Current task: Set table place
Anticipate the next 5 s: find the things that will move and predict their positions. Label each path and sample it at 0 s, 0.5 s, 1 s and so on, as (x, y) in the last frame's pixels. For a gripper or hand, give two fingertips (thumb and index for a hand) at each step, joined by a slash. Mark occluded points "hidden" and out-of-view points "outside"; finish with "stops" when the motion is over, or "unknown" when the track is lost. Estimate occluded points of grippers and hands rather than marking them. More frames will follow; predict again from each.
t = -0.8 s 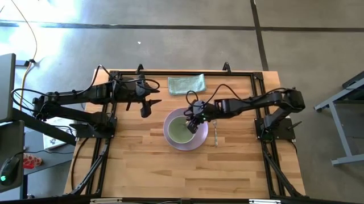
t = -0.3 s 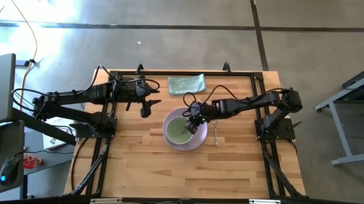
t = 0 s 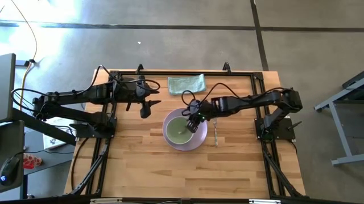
green bowl: (180, 130) (179, 130) (179, 130) (181, 129) (181, 129) (182, 128) (184, 126) stops
robot's left gripper: (160, 93)/(161, 101) (160, 93)/(161, 101) (158, 94)/(160, 102) (158, 94)/(160, 102) (158, 94)/(160, 102) (158, 94)/(160, 102) (158, 94)/(160, 102) (157, 97)/(158, 105) (163, 113)/(163, 113) (153, 116)/(153, 116) (148, 115)/(148, 115)
robot's right gripper: (187, 120)/(190, 117) (187, 121)/(187, 120) (185, 124)/(185, 124) (190, 119)/(190, 119) (188, 120)/(188, 120) (192, 124)/(192, 124) (197, 128)/(197, 128) (189, 111)/(189, 111) (220, 105)/(220, 105) (241, 107)/(241, 107) (233, 113)/(233, 113)

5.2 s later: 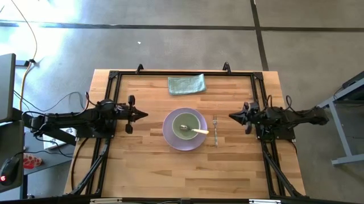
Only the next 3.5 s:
human hand: outside outside outside outside (0, 178)/(6, 172) (0, 173)/(7, 164) stops

